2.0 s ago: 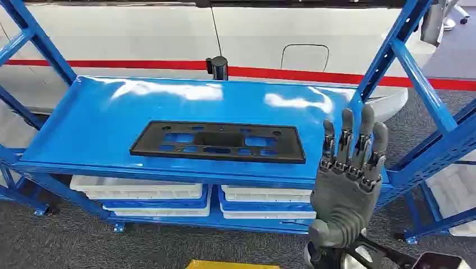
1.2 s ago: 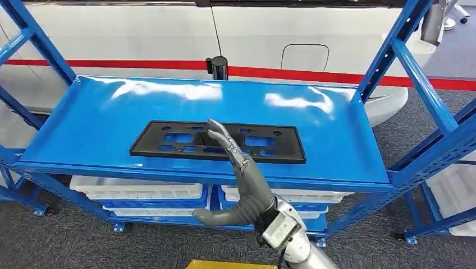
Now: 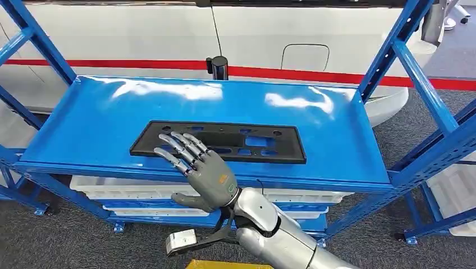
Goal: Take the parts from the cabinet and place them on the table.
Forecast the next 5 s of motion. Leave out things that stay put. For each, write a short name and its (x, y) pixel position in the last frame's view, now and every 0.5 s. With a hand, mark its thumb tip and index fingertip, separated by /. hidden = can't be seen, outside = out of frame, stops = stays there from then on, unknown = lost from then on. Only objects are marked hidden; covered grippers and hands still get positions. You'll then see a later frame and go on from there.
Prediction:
five-fingered robot hand: (173, 196)/(155, 149) (173, 193)/(154, 149) (172, 192)/(150, 149) (170, 190)/(147, 149) (177, 185)/(159, 144) (186, 174)/(174, 130) (192, 170)/(181, 126) (198, 169)/(185, 128) (205, 164)/(190, 126) (214, 158)/(202, 119) (215, 154)/(205, 117)

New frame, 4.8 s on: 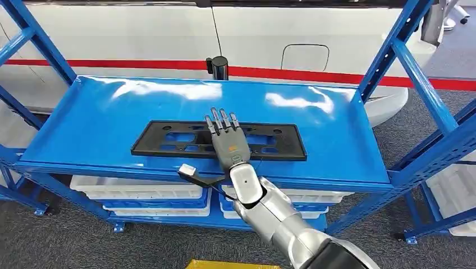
black plastic license plate bracket: (221, 140) (220, 140) (220, 140) (220, 139) (221, 137) (223, 134) (224, 133) (227, 131) (229, 114) (231, 93) (249, 75)
five-fingered robot hand: (218, 155)/(207, 116) (212, 153)/(202, 118) (208, 152)/(199, 119) (208, 151)/(200, 119) (212, 148)/(204, 117) (222, 145)/(213, 113) (225, 144)/(220, 122) (225, 143)/(222, 129) (229, 134)/(232, 123) (233, 124)/(245, 114) (240, 116)/(263, 106)

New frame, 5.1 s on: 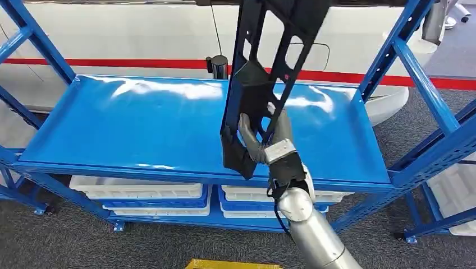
black plastic license plate bracket: (266, 74) (291, 74) (306, 76) (309, 79) (316, 80) (311, 79) (313, 80) (315, 79) (318, 78) (333, 80) (341, 81)
five-fingered robot hand: (243, 116)/(271, 106) (249, 130)/(280, 122) (254, 141)/(288, 134) (259, 145)/(292, 138) (263, 145)/(297, 139) (263, 144)/(296, 138) (265, 143)/(298, 137) (267, 141)/(300, 136) (270, 139)/(302, 135) (271, 143)/(305, 140) (271, 147)/(306, 145)

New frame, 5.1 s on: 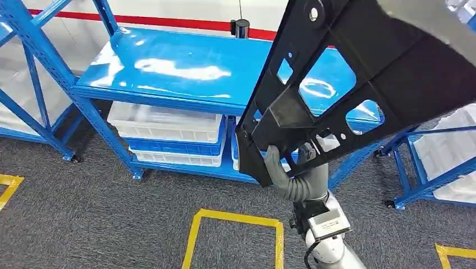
black plastic license plate bracket: (342, 82) (351, 93) (358, 103) (364, 110) (366, 120) (364, 124) (361, 125) (357, 128) (351, 132) (346, 135) (352, 139)
five-fingered robot hand: (271, 147)/(306, 146) (276, 156)/(310, 155) (281, 163)/(316, 164) (289, 169)/(323, 172) (294, 175)/(327, 179) (293, 178)/(327, 182) (292, 179)/(326, 183) (292, 181)/(326, 185) (292, 184)/(326, 187) (292, 187)/(326, 189) (294, 188)/(328, 191)

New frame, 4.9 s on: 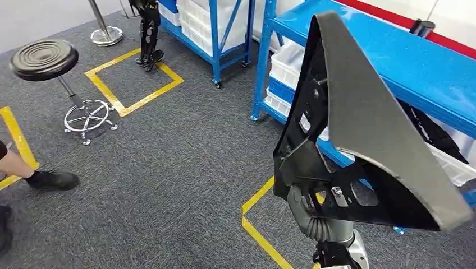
black plastic license plate bracket: (351, 138) (358, 142) (364, 146) (360, 152) (364, 152) (375, 152) (376, 147) (376, 147) (376, 146) (382, 143) (377, 142)
five-fingered robot hand: (293, 187)/(327, 190) (300, 191)/(334, 195) (306, 196)/(340, 200) (310, 209)/(343, 206) (301, 200)/(336, 203) (303, 196)/(337, 202) (303, 195)/(337, 199) (302, 193)/(336, 198) (302, 189)/(336, 197) stops

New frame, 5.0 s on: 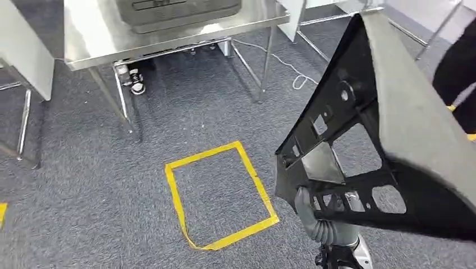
black plastic license plate bracket: (377, 143) (381, 129) (380, 129) (380, 129) (378, 129) (379, 130) (379, 130) (380, 129) (382, 128) stops
five-fingered robot hand: (302, 189)/(336, 196) (309, 185)/(342, 192) (309, 185)/(342, 192) (309, 186)/(342, 192) (308, 186)/(342, 192) (308, 187)/(341, 193) (308, 187)/(341, 193) (309, 187)/(343, 192) (311, 187)/(345, 192) stops

